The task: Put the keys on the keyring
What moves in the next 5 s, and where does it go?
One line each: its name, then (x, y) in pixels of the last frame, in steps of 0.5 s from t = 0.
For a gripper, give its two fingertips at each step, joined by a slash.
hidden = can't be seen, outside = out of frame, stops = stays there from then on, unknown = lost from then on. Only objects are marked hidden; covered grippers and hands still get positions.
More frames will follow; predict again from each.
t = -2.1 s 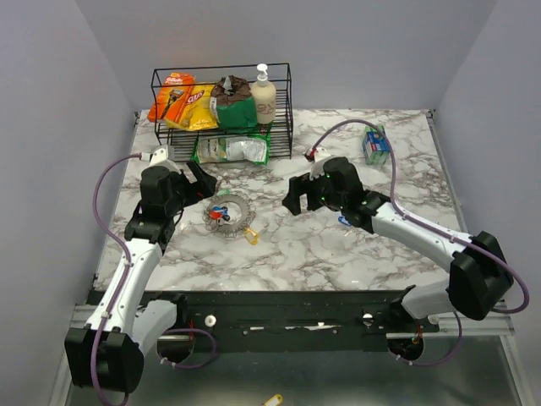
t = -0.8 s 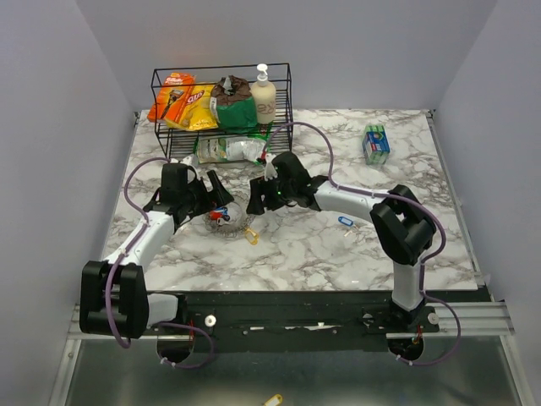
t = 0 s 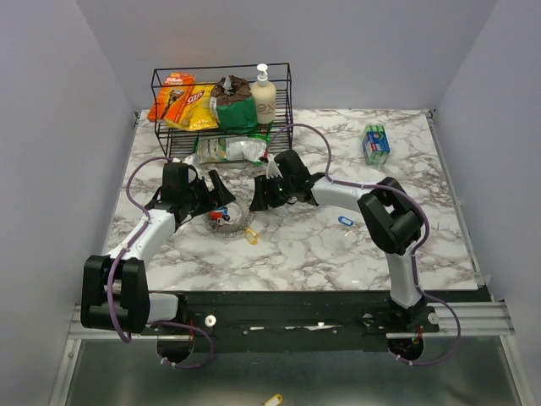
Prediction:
robot's left gripper: (213, 205)/(233, 197) (213, 205)/(233, 197) (212, 201)/(233, 194) (211, 200)/(232, 194) (212, 203)/(232, 196) (211, 213)/(232, 205) (209, 220)/(229, 211) (212, 221)/(232, 212) (202, 202)/(221, 189) (184, 218)/(200, 200) (189, 222)/(204, 205)
robot's right gripper: (250, 210)/(260, 207) (248, 213)/(255, 211) (250, 212)/(250, 212) (267, 229)/(267, 229) (262, 227)/(275, 222) (258, 221)/(273, 213) (258, 223)/(272, 214) (245, 230)/(256, 216) (234, 236)/(243, 221) (229, 236)/(237, 223) (238, 236)/(243, 228)

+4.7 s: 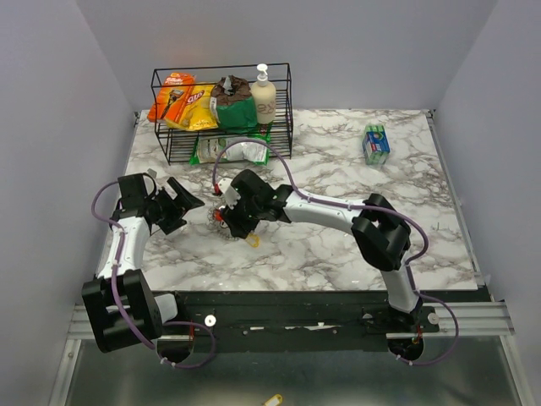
large metal keyring with tagged keys: (233, 217) (233, 217) (233, 218) (237, 220) (249, 224) (255, 226) stops
robot's left gripper: (186, 219)/(202, 202) (189, 221)/(204, 205) (189, 221)/(204, 204) (189, 220)/(204, 204) (195, 218)/(213, 204) (208, 204)/(230, 196) (225, 204)/(248, 202) (228, 215)/(250, 213) (230, 218)/(250, 217) (234, 228)/(253, 225) (238, 235)/(256, 231)
robot's right gripper: (232, 236)/(240, 224) (239, 237)/(243, 230) (240, 233)/(240, 233) (247, 237)/(247, 237) (266, 243)/(268, 240) (274, 231)/(284, 224) (281, 221)/(290, 221) (277, 229)/(287, 231) (270, 222)/(279, 225) (261, 209)/(269, 212) (258, 206)/(267, 208)

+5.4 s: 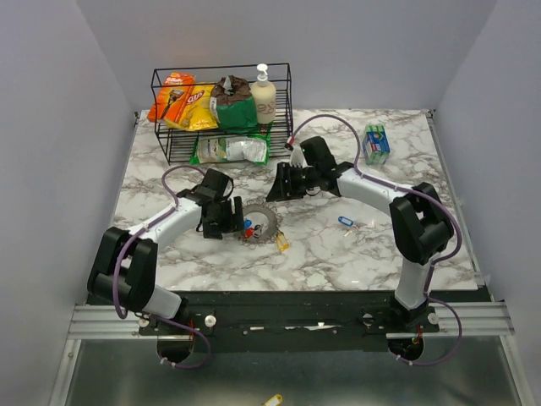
robot's left gripper: (223, 237)/(245, 233) (224, 225)/(246, 222) (231, 213)/(252, 211) (233, 207)/(252, 205) (218, 213)/(235, 209) (200, 217)/(215, 208) stops
robot's right gripper: (267, 200)/(276, 200) (277, 213)/(286, 212) (282, 210)/(291, 210) (281, 206)/(290, 206) (264, 199)/(273, 197) (238, 211)/(244, 208) (232, 217)/(238, 215) (233, 218)/(238, 216) (232, 219)/(236, 218) (233, 221)/(238, 220) (232, 224)/(234, 224)

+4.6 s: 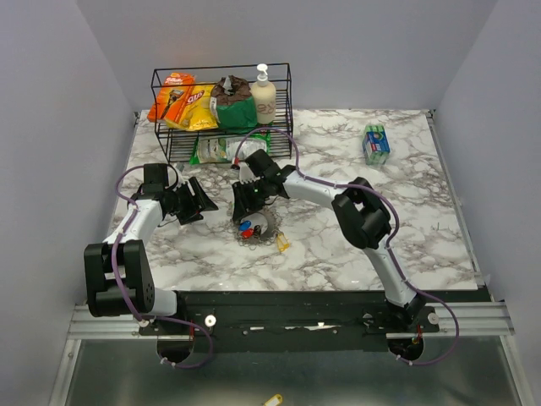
large metal keyring with tagged keys: (257, 223) (258, 224) (260, 225) (256, 221) (252, 225) stops
robot's left gripper: (203, 215)/(217, 206) (203, 215)/(217, 206) (205, 212)/(218, 203) (208, 200)/(221, 194) (232, 198)/(244, 199) (233, 210)/(243, 211) (234, 207)/(244, 208) (237, 210)/(247, 212) (239, 214)/(245, 215) (239, 216)/(241, 216) (239, 215)/(239, 215)
robot's right gripper: (233, 221)/(238, 220) (234, 225)/(234, 225) (239, 227)/(239, 227) (242, 218)/(242, 218) (244, 222)/(244, 222) stops

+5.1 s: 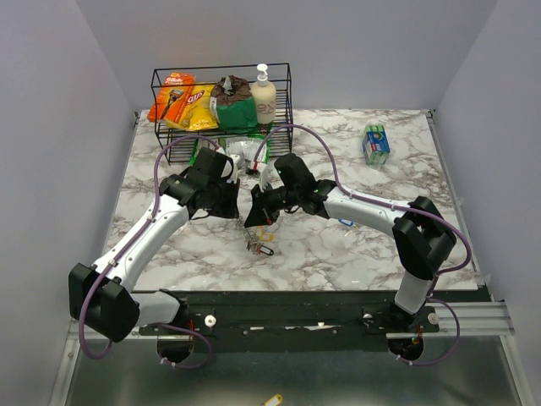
robot's left gripper: (239, 215)/(239, 215) (236, 212)/(244, 213) (240, 217)/(247, 217) (245, 216)/(245, 216) (245, 216)/(245, 216) (245, 215)/(245, 215) (246, 216)/(246, 216) (247, 215)/(247, 215) (240, 213)/(240, 213) (236, 216)/(236, 216) (221, 216)/(237, 216)

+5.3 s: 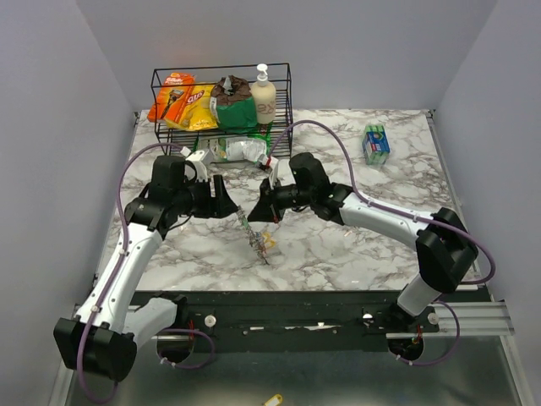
large metal keyring with tagged keys: (253, 234) (246, 229) (243, 222) (251, 220) (262, 214) (266, 207) (270, 189) (269, 186) (269, 189) stops
robot's left gripper: (220, 206)/(237, 208) (233, 196)/(245, 200) (244, 186)/(251, 193) (247, 176)/(251, 184) (250, 180)/(251, 187) (251, 182)/(250, 189) (253, 174)/(254, 187) (262, 169)/(268, 180) (264, 163)/(269, 171) (267, 160)/(270, 166) (271, 162)/(273, 165)
robot's right gripper: (248, 219)/(248, 219) (247, 210)/(247, 210) (248, 202)/(248, 202) (253, 198)/(253, 198) (262, 191)/(262, 191) (273, 185)/(273, 185) (274, 163)/(274, 163) (273, 158)/(273, 158) (273, 163)/(273, 163) stops

